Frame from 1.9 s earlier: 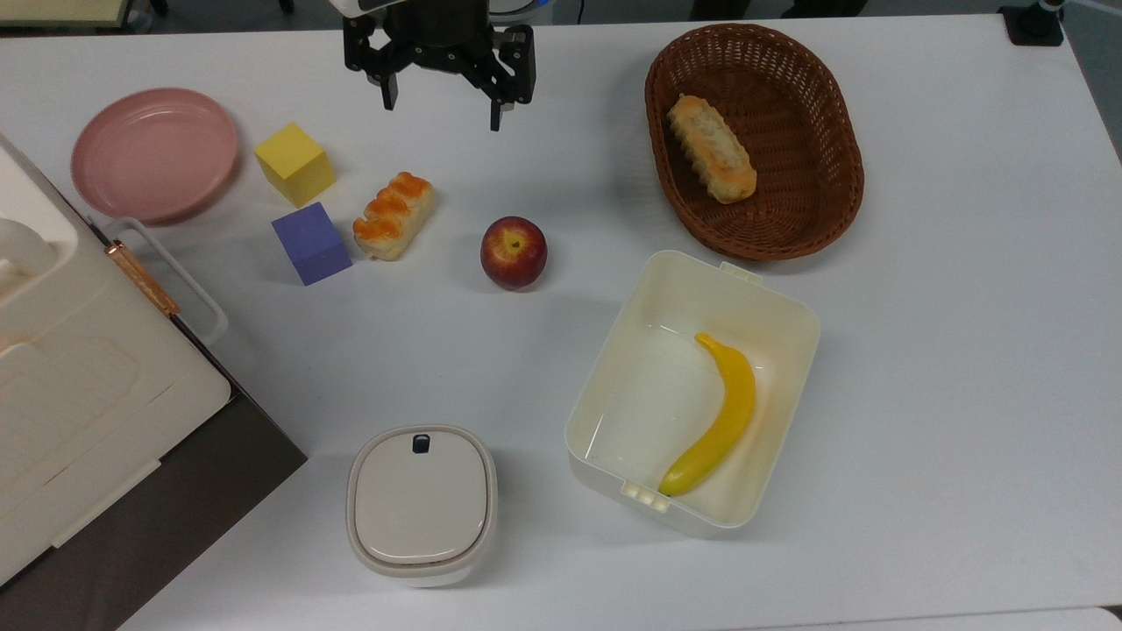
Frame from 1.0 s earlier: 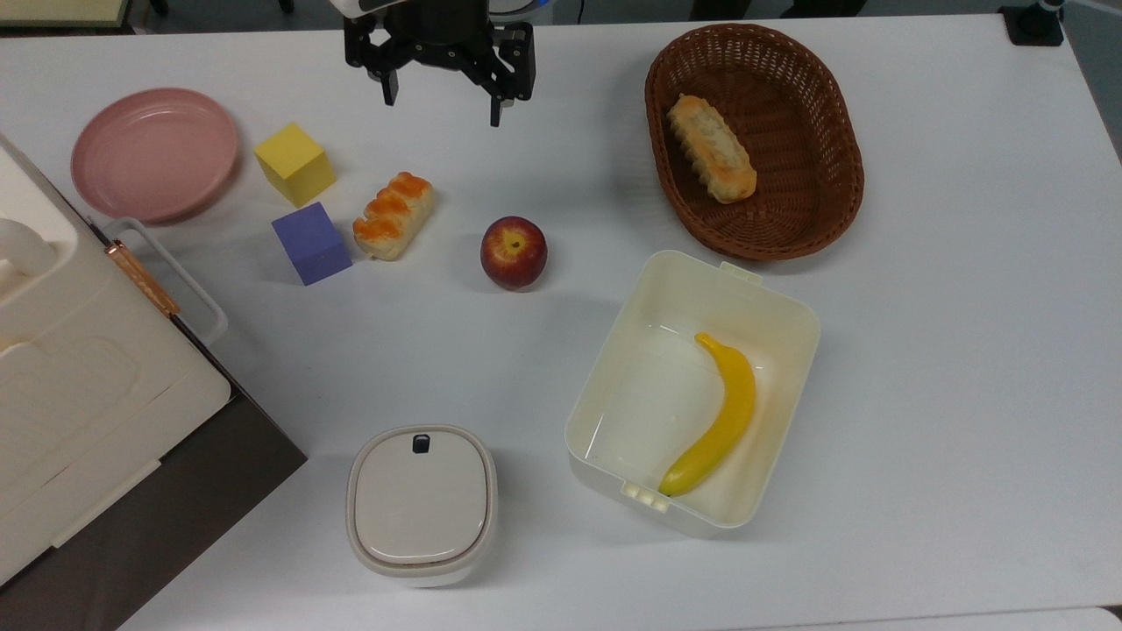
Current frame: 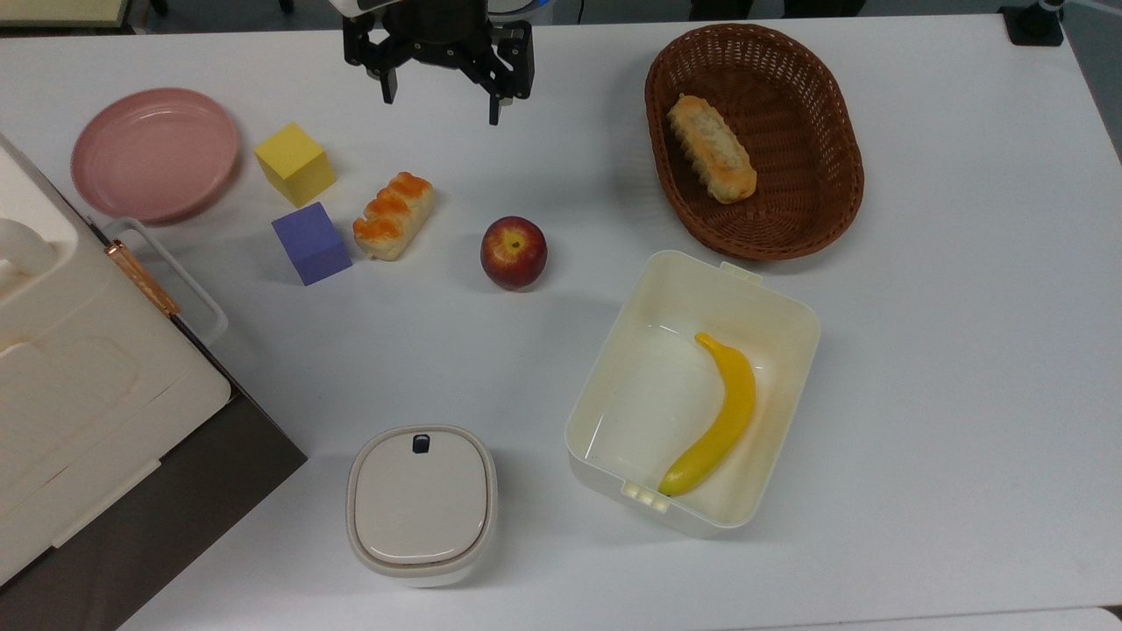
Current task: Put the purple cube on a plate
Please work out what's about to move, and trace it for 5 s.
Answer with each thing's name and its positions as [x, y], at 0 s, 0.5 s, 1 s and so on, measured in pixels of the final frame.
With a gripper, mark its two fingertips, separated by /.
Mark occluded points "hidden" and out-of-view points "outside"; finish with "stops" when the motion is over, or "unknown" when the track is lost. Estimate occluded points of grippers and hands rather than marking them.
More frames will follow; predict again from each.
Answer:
gripper: [393, 94]/[489, 113] [393, 94]/[489, 113] [406, 82]/[500, 101] [431, 70]/[524, 87] [369, 80]/[459, 91] [283, 112]/[369, 111] [262, 156]/[344, 149] [258, 202]/[337, 195] [248, 220]/[326, 214] [252, 229]/[328, 222] [239, 225]/[315, 208]

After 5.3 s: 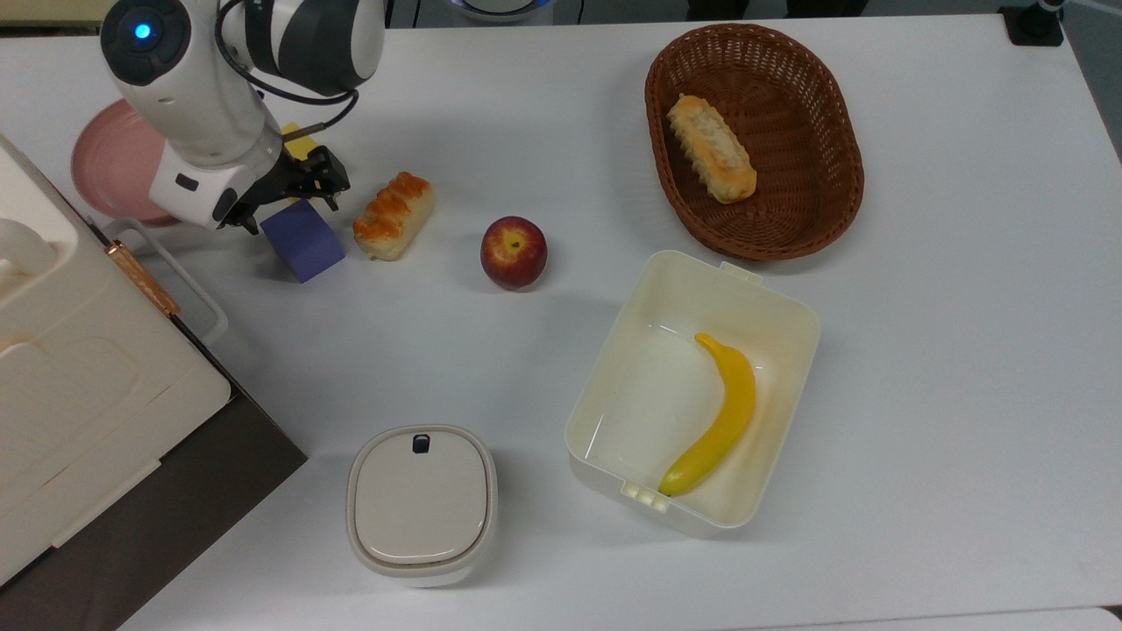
purple cube: [301, 240] [309, 241] [316, 241] [314, 231] [299, 213] [290, 201] [288, 196] [292, 197] [308, 204] [311, 212] [292, 204]
gripper: [257, 226]/[329, 204] [265, 224]/[336, 201] [283, 240]/[351, 220] [296, 243]/[341, 231] [274, 207]/[322, 196] [266, 200]/[315, 189] [266, 197]/[314, 187] [266, 197]/[315, 187] [287, 205]/[335, 195] [285, 211]/[334, 205] [274, 208]/[325, 203]

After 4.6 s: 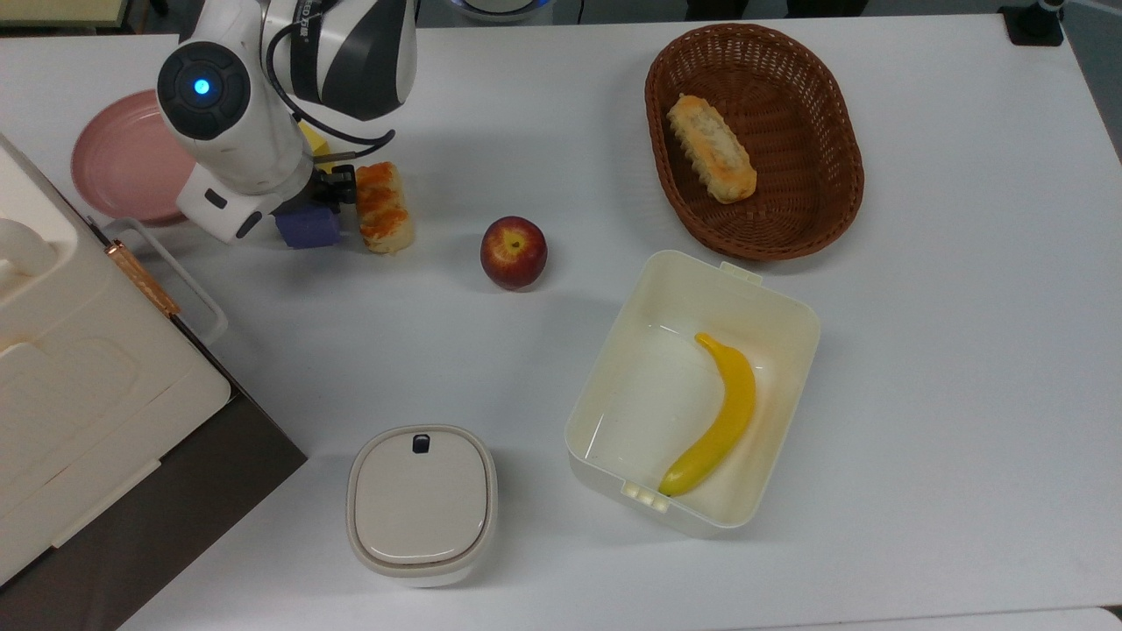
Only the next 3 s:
purple cube: [307, 212] [287, 202] [206, 131] [156, 127] [147, 142] stops
gripper: [283, 211]/[333, 206] [264, 203]/[315, 198] [182, 126]/[235, 118] [92, 82]/[155, 73] [85, 94]/[167, 86] [215, 64]/[307, 65] outside

